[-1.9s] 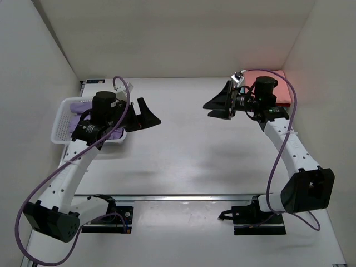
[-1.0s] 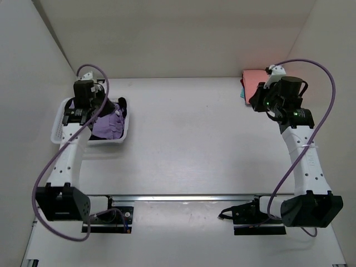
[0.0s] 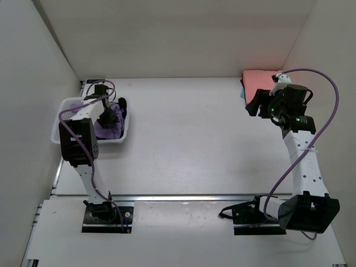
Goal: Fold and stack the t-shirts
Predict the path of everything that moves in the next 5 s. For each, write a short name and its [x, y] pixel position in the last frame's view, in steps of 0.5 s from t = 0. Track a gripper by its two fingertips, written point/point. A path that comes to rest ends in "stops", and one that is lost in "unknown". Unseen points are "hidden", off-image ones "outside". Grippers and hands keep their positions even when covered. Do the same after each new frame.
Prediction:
purple t-shirt: [98, 121] [124, 84] [165, 84] [185, 126] [185, 129] [185, 129] [187, 125] [213, 126] [220, 130] stops
robot's left gripper: [108, 128]/[113, 124] [110, 77]/[110, 77] [154, 27]/[154, 27] [156, 112]/[161, 106] [162, 118]/[171, 114] [172, 135]/[182, 132] [178, 118]/[178, 118] [167, 75]/[169, 74] [196, 138]/[206, 138] [202, 139]/[213, 136] [211, 131]/[211, 131]
robot's right gripper: [246, 106]/[259, 107] [243, 105]/[253, 106] [243, 108]/[251, 108] [228, 115]/[240, 115] [213, 140]/[225, 140] [204, 144]/[215, 144] [216, 131]/[217, 131] [251, 91]/[252, 91] [244, 121]/[245, 121] [246, 125]/[247, 125] [248, 126]/[249, 127]

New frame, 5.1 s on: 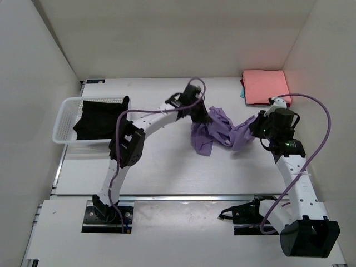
purple t-shirt: [221, 131] [208, 85] [189, 105] [218, 91] [214, 76] [185, 111] [180, 113] [181, 113] [183, 114] [195, 119] [199, 120]
robot's left gripper: [211, 121]/[211, 121] [164, 37]/[164, 37] [154, 22]/[154, 22] [183, 58]/[183, 58] [171, 37]/[172, 35] [147, 89]/[153, 82] [140, 101]/[147, 94] [175, 137]/[181, 134] [169, 138]/[176, 135] [160, 131]/[161, 130] [160, 121]/[160, 121]
robot's right gripper: [250, 125]/[251, 125] [274, 85]/[275, 85] [278, 75]/[280, 75] [277, 58]/[278, 58] [263, 77]/[264, 76] [187, 146]/[192, 142] [215, 112]/[221, 111] [223, 104]/[224, 104] [220, 110]/[221, 110] [224, 143]/[225, 143] [233, 129]/[239, 130]

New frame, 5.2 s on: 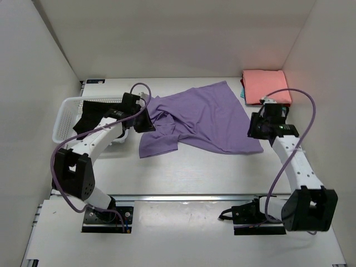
purple t-shirt: [199, 120] [199, 120] [200, 120] [200, 120] [196, 107] [193, 94] [198, 118] [199, 100] [184, 70] [190, 120] [188, 127]
robot's left gripper: [154, 129]/[155, 128] [139, 147]/[150, 145] [147, 149]/[147, 149] [147, 149]/[147, 149] [149, 80]/[149, 80] [109, 42]/[109, 42] [129, 28]/[129, 28] [142, 37]/[142, 37] [140, 46]/[140, 46] [144, 145]/[144, 145] [135, 149]/[135, 149]
robot's right gripper: [248, 133]/[254, 134] [257, 145]/[266, 149] [258, 146]/[270, 153] [254, 147]/[259, 150] [258, 109]/[259, 110] [296, 83]/[298, 83] [282, 69]/[284, 70] [271, 45]/[273, 46] [266, 70]/[268, 70] [249, 148]/[250, 149] [252, 163]/[253, 164]

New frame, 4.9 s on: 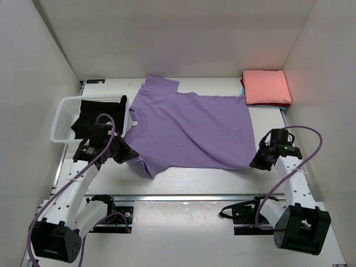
purple t-shirt: [188, 128] [188, 122] [186, 119] [186, 117] [186, 118] [186, 121] [184, 136] stops
robot's left gripper: [137, 153]/[137, 153] [134, 132]/[134, 132] [133, 107]/[133, 107] [133, 102]/[135, 99] [151, 132]/[153, 131] [149, 141]/[149, 141] [143, 162]/[144, 161] [143, 158]/[145, 157] [149, 122]/[152, 120] [164, 120]/[167, 119] [170, 117]/[172, 116]
robot's right gripper: [251, 165]/[252, 165] [253, 149]/[255, 149] [249, 131]/[250, 132] [244, 121]/[250, 124] [234, 132]/[235, 133] [237, 143]/[238, 143] [248, 163]/[249, 164] [249, 164]/[251, 164] [244, 145]/[246, 146] [244, 136]/[248, 138] [245, 139]/[250, 141]

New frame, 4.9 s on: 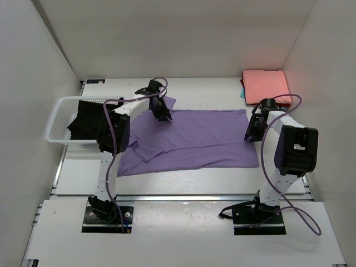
robot's left gripper: [169, 120]/[171, 119] [193, 104]/[194, 103] [194, 114]/[194, 114] [192, 113]/[192, 113] [190, 112]/[190, 112] stops
robot's right gripper: [245, 139]/[250, 140] [247, 144]/[248, 144] [249, 146]/[250, 146] [249, 145]/[251, 146] [248, 146]/[252, 148] [251, 147]/[256, 150] [251, 148]/[253, 149] [253, 149]/[254, 149] [253, 150]/[254, 151] [255, 156]/[256, 157] [259, 158]/[260, 159]

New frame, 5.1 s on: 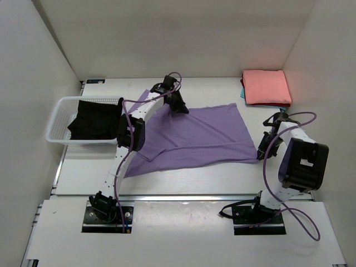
purple t-shirt: [181, 135] [182, 135] [185, 136] [187, 137] [189, 139] stops
robot's left gripper: [187, 112]/[187, 112] [188, 108]/[190, 107] [173, 102]/[175, 101] [158, 98]/[161, 96] [149, 102]/[157, 99] [143, 102]/[151, 99] [146, 103]/[150, 102] [151, 103]/[151, 103] [155, 103]/[155, 103] [153, 102]/[153, 102] [151, 102]/[151, 102]
robot's right gripper: [259, 158]/[261, 159] [243, 136]/[248, 138] [241, 137]/[244, 139] [249, 146]/[253, 148] [248, 146]/[253, 148] [246, 140]/[251, 143] [246, 133]/[251, 135] [247, 120]/[254, 124] [250, 109]/[258, 115] [249, 113]/[253, 116] [251, 113]/[252, 114]

